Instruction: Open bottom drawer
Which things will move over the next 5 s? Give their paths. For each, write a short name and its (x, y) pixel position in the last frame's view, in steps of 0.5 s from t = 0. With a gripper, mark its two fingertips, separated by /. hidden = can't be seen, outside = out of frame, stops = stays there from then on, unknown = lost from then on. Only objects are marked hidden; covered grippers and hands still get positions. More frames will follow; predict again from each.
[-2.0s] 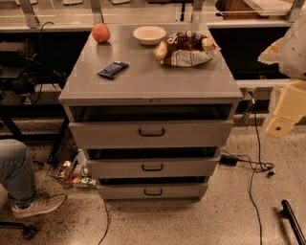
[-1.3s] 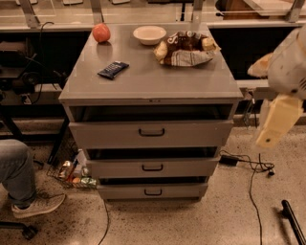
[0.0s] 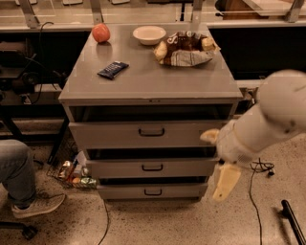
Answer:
robot gripper with yellow fingers: (201, 137)/(217, 199) (194, 154)/(209, 213) (186, 171)/(201, 227) (182, 183)/(196, 235) (184, 185)/(196, 234) (186, 186)/(196, 233) (187, 188)/(196, 232) (189, 190)/(197, 231) (191, 190)/(197, 228) (186, 186)/(191, 223) (180, 182)/(186, 218)

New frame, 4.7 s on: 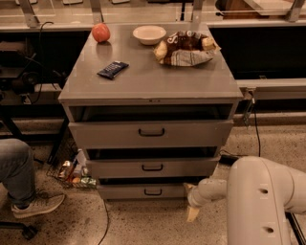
grey drawer with black handle: (153, 188) (153, 188) (153, 188) (153, 188) (153, 190) (153, 193) (153, 195) stops
robot gripper with yellow fingers: (184, 184)/(189, 221) (179, 181)/(184, 217) (176, 179)/(181, 215) (176, 180)/(180, 213) (180, 185)/(181, 209) (181, 192)/(182, 206) (181, 195)/(183, 206) stops

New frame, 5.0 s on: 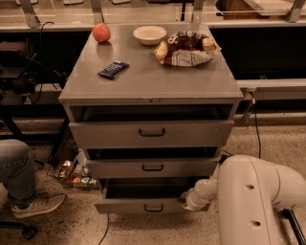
robot gripper with yellow fingers: (181, 196)/(183, 206) (183, 190)/(188, 221) (183, 190)/(188, 225) (181, 192)/(186, 223) (181, 194)/(184, 216) (183, 196)/(183, 211) (183, 197)/(183, 213) (184, 199)/(184, 214) (184, 200)/(184, 216) (184, 201)/(185, 219) (185, 202)/(186, 228)

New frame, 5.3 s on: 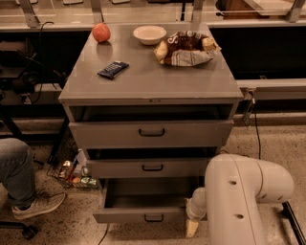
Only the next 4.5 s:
grey drawer with black handle: (153, 201) (153, 201) (153, 201) (153, 204) (153, 207) (153, 209) stops
robot gripper with yellow fingers: (185, 199)/(189, 236) (185, 199)/(190, 239) (185, 200)/(189, 239) (186, 207)/(188, 237) (187, 214)/(188, 236) (188, 220)/(188, 236) (189, 223)/(188, 238) (188, 222)/(189, 241) (188, 219)/(192, 243) (188, 215)/(193, 243)

